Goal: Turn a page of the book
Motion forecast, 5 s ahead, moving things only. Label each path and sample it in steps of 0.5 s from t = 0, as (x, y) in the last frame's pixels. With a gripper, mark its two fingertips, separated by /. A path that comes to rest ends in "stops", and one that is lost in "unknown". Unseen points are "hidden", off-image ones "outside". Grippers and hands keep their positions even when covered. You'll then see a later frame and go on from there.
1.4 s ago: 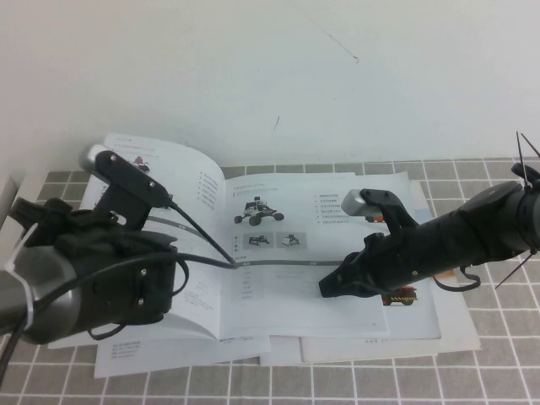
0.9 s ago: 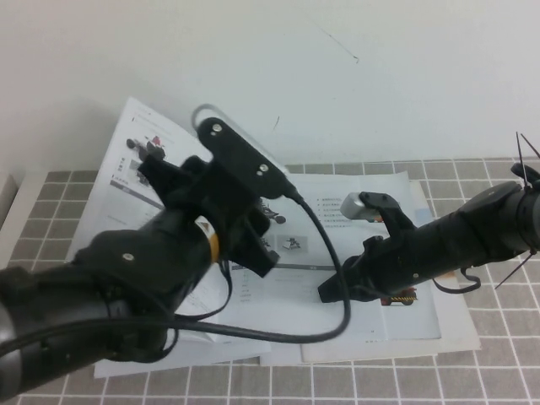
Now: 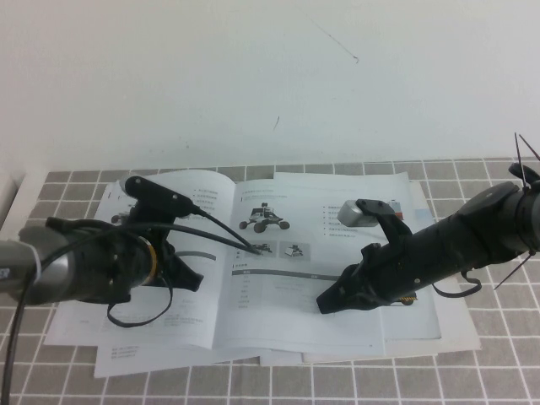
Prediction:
robot's left gripper: (168, 253)/(168, 253) (179, 264)/(179, 264) (154, 199)/(154, 199) (163, 171)/(164, 171) (178, 199)/(178, 199) (178, 200)/(178, 200) (178, 201)/(179, 201) (165, 146)/(165, 146) outside outside outside
robot's right gripper: (322, 312)/(323, 312) (327, 295)/(328, 295) (331, 200)/(332, 200) (442, 70)/(443, 69) outside outside stops

